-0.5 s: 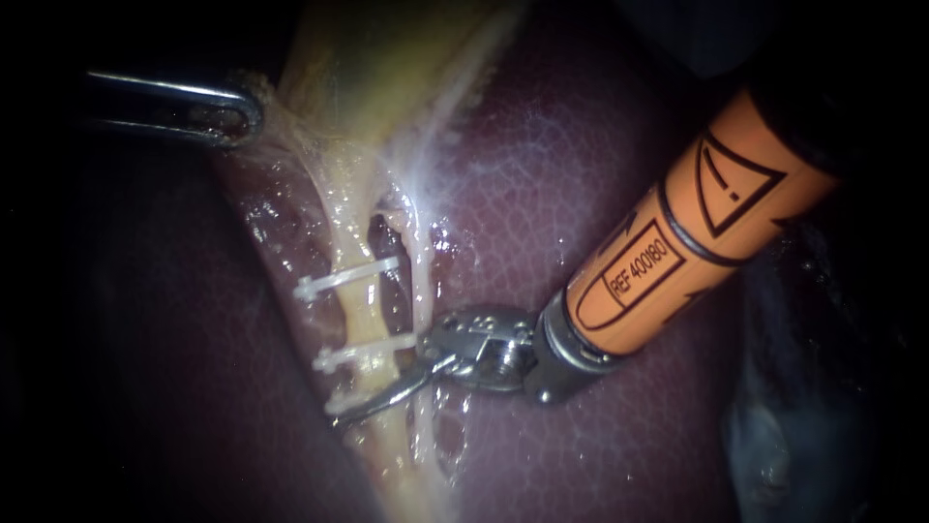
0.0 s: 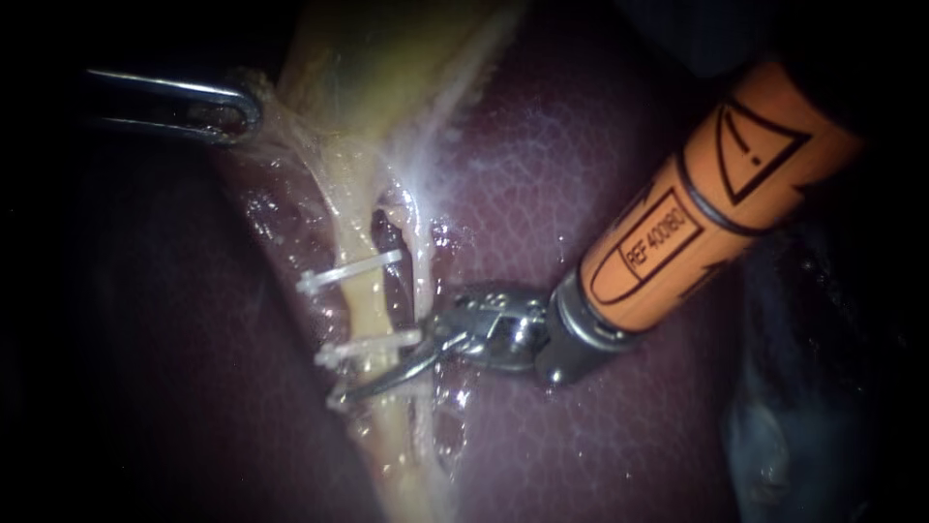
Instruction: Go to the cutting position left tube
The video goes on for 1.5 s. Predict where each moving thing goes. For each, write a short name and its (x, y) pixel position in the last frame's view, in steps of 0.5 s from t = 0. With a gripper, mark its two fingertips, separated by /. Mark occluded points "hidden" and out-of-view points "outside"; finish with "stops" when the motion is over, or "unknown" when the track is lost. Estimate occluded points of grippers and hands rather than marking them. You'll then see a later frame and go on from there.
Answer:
yellowish tube with white clips: (370, 325) (371, 321) (360, 324) (350, 323)
right gripper: (341, 400)/(363, 353) (339, 358)/(359, 308) (322, 366)/(346, 311) (302, 365)/(330, 310)

